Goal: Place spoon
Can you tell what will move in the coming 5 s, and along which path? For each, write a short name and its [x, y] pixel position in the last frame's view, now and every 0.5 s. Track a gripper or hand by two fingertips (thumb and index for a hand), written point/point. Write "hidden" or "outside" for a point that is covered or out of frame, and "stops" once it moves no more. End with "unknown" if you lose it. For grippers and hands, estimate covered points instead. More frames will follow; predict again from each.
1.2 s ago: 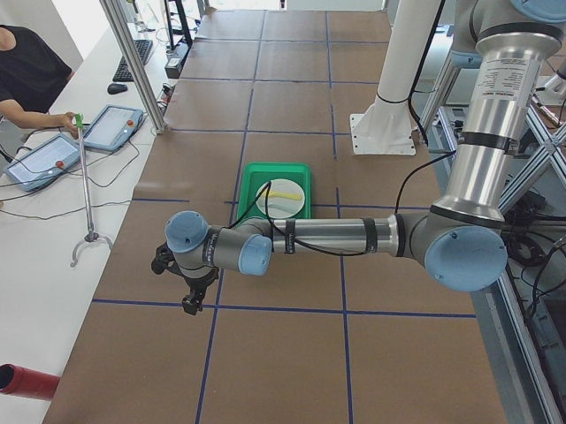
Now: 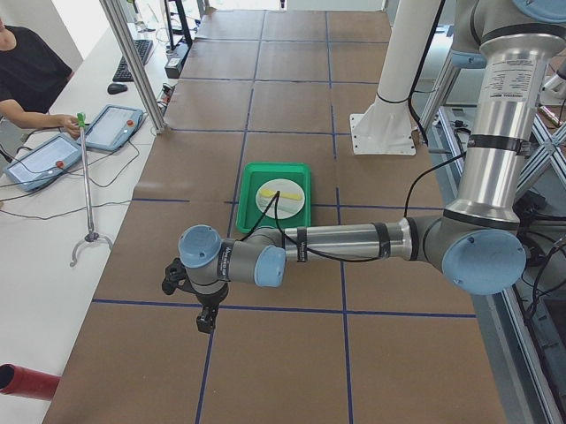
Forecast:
yellow plastic spoon: [279, 194] hidden hidden hidden [279, 194] [279, 194] [280, 194] [280, 194] [280, 192] [279, 184] [278, 176]
robot gripper: [204, 332]/[210, 327] [213, 276]/[218, 272] [225, 231]/[229, 228] [245, 214]/[247, 211] [264, 197]/[266, 193] [270, 198]/[272, 194] [274, 198]/[276, 194] [276, 197]/[277, 194] [277, 194]/[278, 192] [276, 186]/[277, 183] [275, 177]/[276, 174]

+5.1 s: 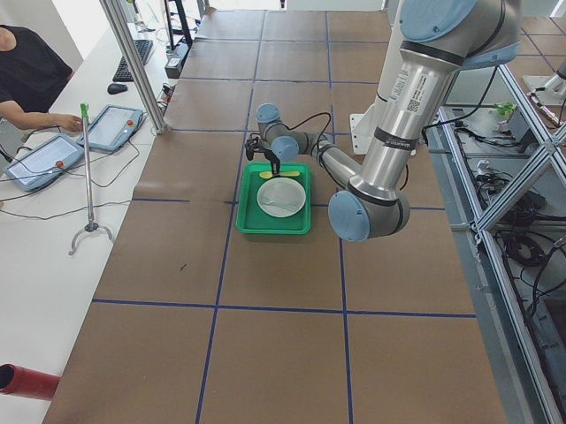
robot gripper: [275, 176]/[276, 173] [265, 173]/[266, 170] [255, 170]/[256, 167] [247, 204]/[249, 201] [239, 255]/[243, 251] [232, 303]/[237, 298] [233, 318]/[237, 312] [233, 324]/[237, 319] [234, 331]/[236, 325] [236, 336]/[237, 329] [239, 335]/[240, 329]
person's hand: [82, 118]/[88, 125] [82, 117]/[88, 124] [82, 116]/[88, 123] [83, 116]/[88, 123] [85, 116]/[90, 123] [85, 116]/[91, 122] [78, 111]/[85, 118] [75, 112]/[81, 118] [71, 113]/[78, 118] [70, 114]/[77, 119] [75, 113]/[81, 119]

